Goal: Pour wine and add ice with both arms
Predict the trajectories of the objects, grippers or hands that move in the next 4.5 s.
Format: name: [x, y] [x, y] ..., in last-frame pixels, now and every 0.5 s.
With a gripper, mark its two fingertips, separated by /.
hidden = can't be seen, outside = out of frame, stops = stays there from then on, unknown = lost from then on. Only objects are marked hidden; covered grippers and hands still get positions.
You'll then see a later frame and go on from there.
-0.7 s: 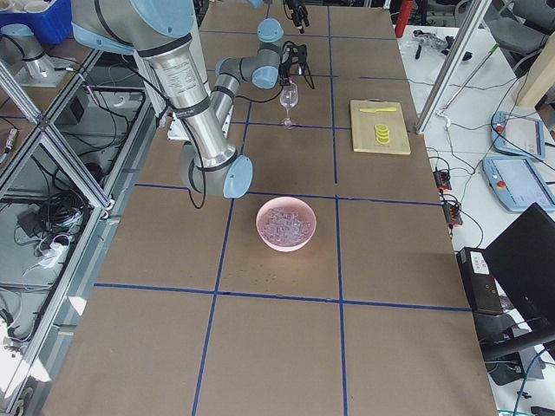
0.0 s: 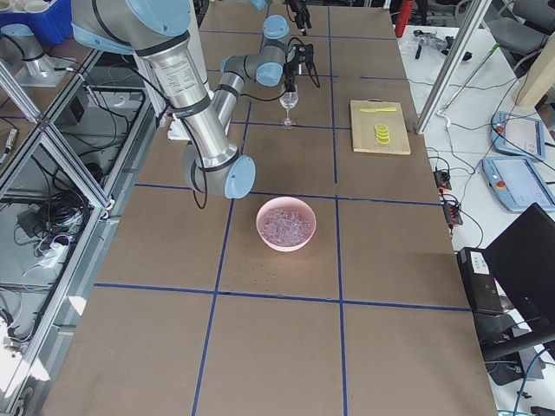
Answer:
robot's left gripper: [309, 30]/[305, 37] [327, 19]/[321, 28] [335, 13]/[330, 23] [334, 10]/[331, 21] [329, 3]/[325, 11] outside outside stops
robot's right gripper: [294, 72]/[293, 91] [308, 85]/[308, 104] [320, 117]/[324, 135] [327, 149]/[336, 166] [330, 185]/[340, 207] [330, 225]/[339, 252] [325, 249]/[332, 279] [316, 268]/[319, 300] [318, 269]/[320, 301] [320, 267]/[322, 299]

